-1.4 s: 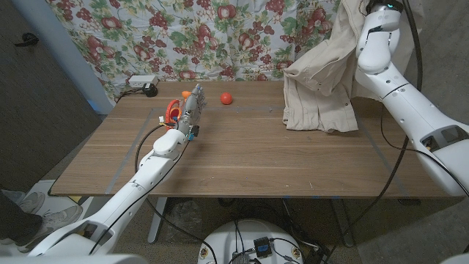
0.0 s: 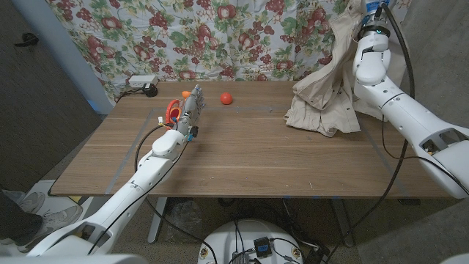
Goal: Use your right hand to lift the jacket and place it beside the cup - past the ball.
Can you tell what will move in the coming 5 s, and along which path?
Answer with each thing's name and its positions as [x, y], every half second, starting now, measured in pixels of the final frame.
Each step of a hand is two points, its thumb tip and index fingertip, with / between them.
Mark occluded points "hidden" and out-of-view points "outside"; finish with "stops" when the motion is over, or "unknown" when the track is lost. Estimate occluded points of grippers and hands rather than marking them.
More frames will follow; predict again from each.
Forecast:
beige jacket: [347, 81] [347, 84] [346, 89] [346, 91] [344, 93] [343, 94] [342, 95] stops
right robot hand: [360, 6]/[369, 3] [356, 19]/[365, 16] [351, 34]/[360, 30] [346, 43]/[355, 39] [341, 49]/[350, 44] [338, 52]/[347, 47] [337, 55]/[345, 49] [336, 57]/[343, 50] [334, 58]/[341, 50] [332, 57]/[340, 45] [330, 56]/[341, 39]

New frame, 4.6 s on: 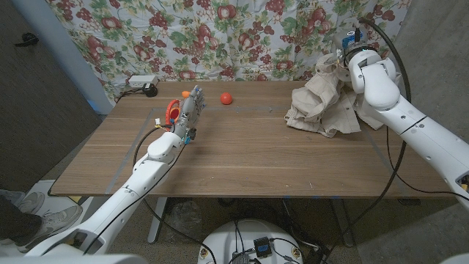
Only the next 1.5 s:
right robot hand: [331, 56]/[340, 44] [330, 55]/[341, 38] [340, 49]/[345, 33] [346, 46]/[349, 32]

